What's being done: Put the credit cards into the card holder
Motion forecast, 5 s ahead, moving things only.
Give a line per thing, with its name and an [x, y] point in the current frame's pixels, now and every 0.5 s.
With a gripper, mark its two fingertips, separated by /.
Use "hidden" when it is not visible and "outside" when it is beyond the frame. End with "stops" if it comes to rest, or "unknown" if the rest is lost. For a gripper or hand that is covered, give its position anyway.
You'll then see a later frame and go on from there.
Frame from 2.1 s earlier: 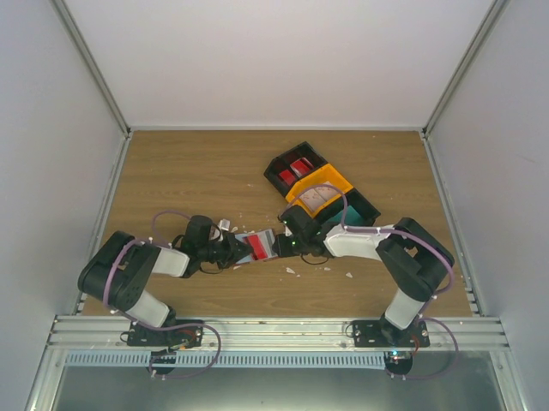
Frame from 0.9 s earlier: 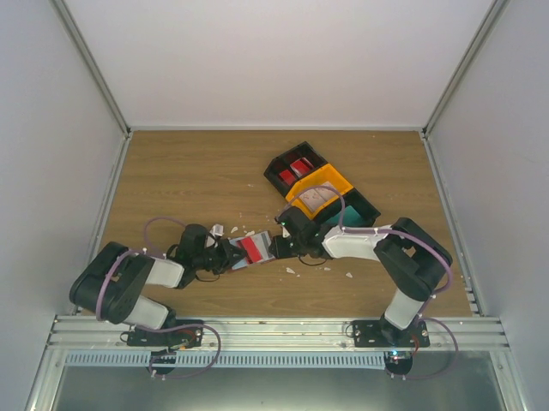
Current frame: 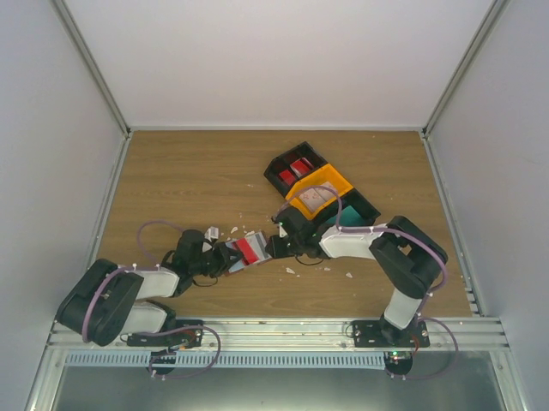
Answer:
red credit card: [246, 251] [247, 252] [247, 252] [252, 250] [257, 248] [253, 249] [247, 250] [246, 251] [248, 250] [254, 249] [257, 248]
robot's left gripper: [242, 255]/[242, 254] [244, 258]/[244, 257] [244, 257]/[245, 256] [249, 256]/[250, 255] [253, 254]/[259, 250] [247, 251]/[261, 245] [234, 253]/[252, 249] [231, 253]/[246, 251] [238, 252]/[250, 250] [244, 252]/[256, 251] [226, 230]/[244, 228]
robot's right gripper: [268, 252]/[273, 251] [267, 252]/[272, 251] [266, 251]/[271, 250] [266, 251]/[271, 250] [270, 251]/[276, 250] [273, 254]/[285, 252] [273, 253]/[286, 252] [269, 252]/[281, 251] [262, 251]/[268, 250] [264, 247]/[272, 246] [265, 239]/[274, 238]

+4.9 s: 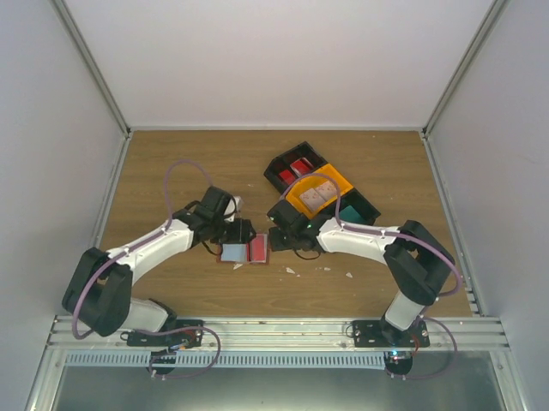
teal credit card: [347, 218] [347, 218] [347, 218] [347, 218] [347, 218] [347, 218] [345, 222] [343, 226] stops
robot's left gripper: [236, 235]/[255, 234] [219, 242]/[229, 239] [223, 247]/[231, 245] [229, 246]/[235, 244] [239, 247]/[246, 244] [246, 247]/[253, 243] [246, 249]/[256, 244] [236, 214]/[250, 211] [209, 205]/[235, 201] [220, 216]/[242, 210] [236, 228]/[254, 222]
robot's right gripper: [270, 240]/[282, 238] [252, 248]/[258, 246] [252, 248]/[258, 246] [251, 248]/[257, 246] [259, 247]/[266, 245] [261, 249]/[268, 247] [279, 239]/[288, 238] [304, 221]/[321, 216] [341, 217]/[350, 217] [330, 223]/[343, 222] [326, 226]/[338, 225]

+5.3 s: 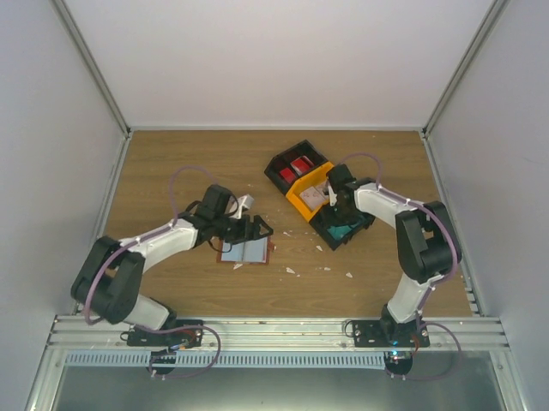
teal credit card: [341, 228] [338, 228] [333, 228] stops
robot's left gripper: [256, 236]/[273, 232] [292, 230]/[302, 227] [301, 231]/[308, 229] [305, 229]/[310, 228] [305, 229]/[310, 227] [305, 228]/[310, 226] [292, 220]/[297, 219] [286, 218]/[291, 217] [286, 216]/[292, 215] stops
robot's right gripper: [324, 225]/[340, 222] [325, 224]/[337, 221] [324, 224]/[332, 223] [321, 223]/[328, 222] [315, 224]/[322, 223] [311, 231]/[321, 229] [308, 233]/[317, 231] [314, 227]/[316, 227] [312, 221]/[323, 219] [313, 226]/[313, 226] [318, 216]/[318, 216]

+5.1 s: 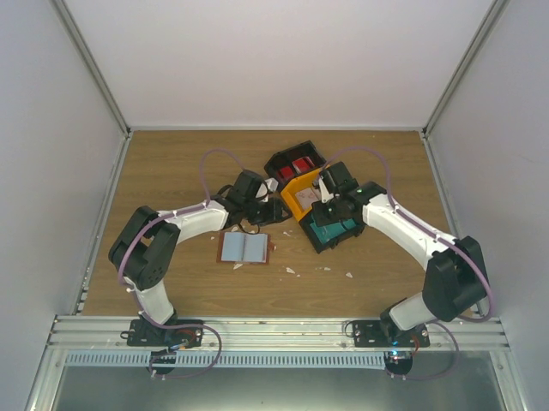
brown card holder: [244, 247] [244, 247] [244, 247] [244, 247] [245, 247] [245, 247] [253, 248] [256, 248] stops
teal credit card: [329, 229] [331, 231] [332, 232] [310, 235] [282, 239] [254, 243] [256, 247] [263, 247] [256, 247] stops
robot's left gripper: [282, 217]/[291, 215] [282, 217]/[292, 215] [281, 216]/[291, 213] [270, 215]/[284, 212] [217, 237]/[234, 230] [216, 247]/[230, 241] [225, 249]/[230, 246] [229, 251]/[234, 249] stops
robot's right gripper: [319, 216]/[319, 216] [316, 224]/[317, 224] [313, 229]/[317, 228] [320, 211]/[320, 211] [273, 220]/[273, 220] [245, 237]/[245, 237] [255, 245]/[255, 245] [262, 243]/[262, 244] [255, 244]/[255, 244] stops

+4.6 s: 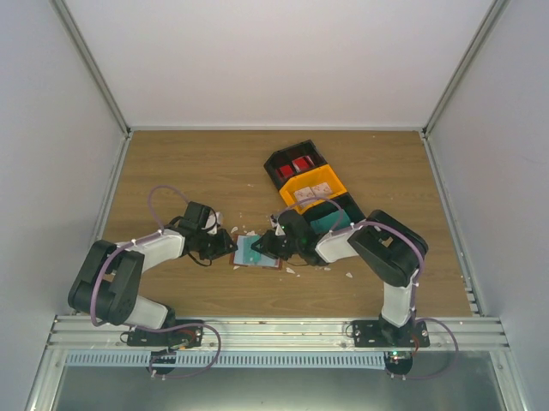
robot's right gripper: [252, 247]/[254, 248] [252, 246]/[252, 246] [252, 242]/[265, 246] [260, 245]/[267, 247] [259, 248]/[262, 249] [265, 237]/[278, 238] [291, 239]/[307, 241] [287, 241]/[306, 240] [277, 250]/[296, 248] [285, 245]/[296, 245] [292, 244]/[293, 244]

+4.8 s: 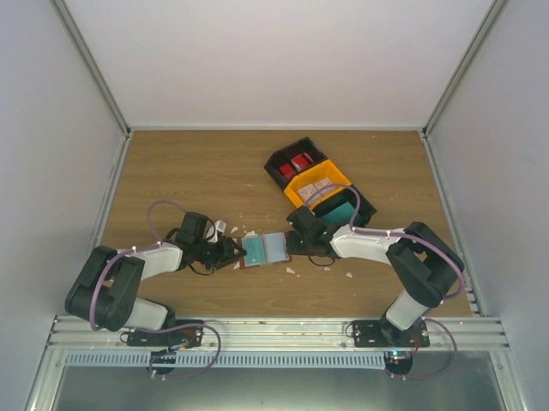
brown card holder: [264, 249] [265, 246] [263, 246] [262, 246] [262, 245] [264, 243] [264, 243] [263, 241] [261, 239] [272, 237] [300, 238]
robot's left gripper: [238, 258]/[246, 253] [240, 256]/[248, 251] [248, 252]/[253, 248] [230, 252]/[237, 249] [235, 237]/[242, 234] [252, 229]/[258, 228] [263, 240]/[269, 240] [252, 248]/[258, 247] [250, 250]/[255, 249] [244, 234]/[251, 232] [228, 210]/[237, 208]
robot's right gripper: [291, 244]/[294, 244] [287, 235]/[288, 235] [263, 236]/[264, 236] [246, 243]/[253, 242] [245, 238]/[253, 237] [263, 231]/[273, 231] [266, 242]/[273, 242] [267, 239]/[279, 240] [262, 243]/[268, 243] [271, 228]/[273, 228] [309, 229]/[312, 229]

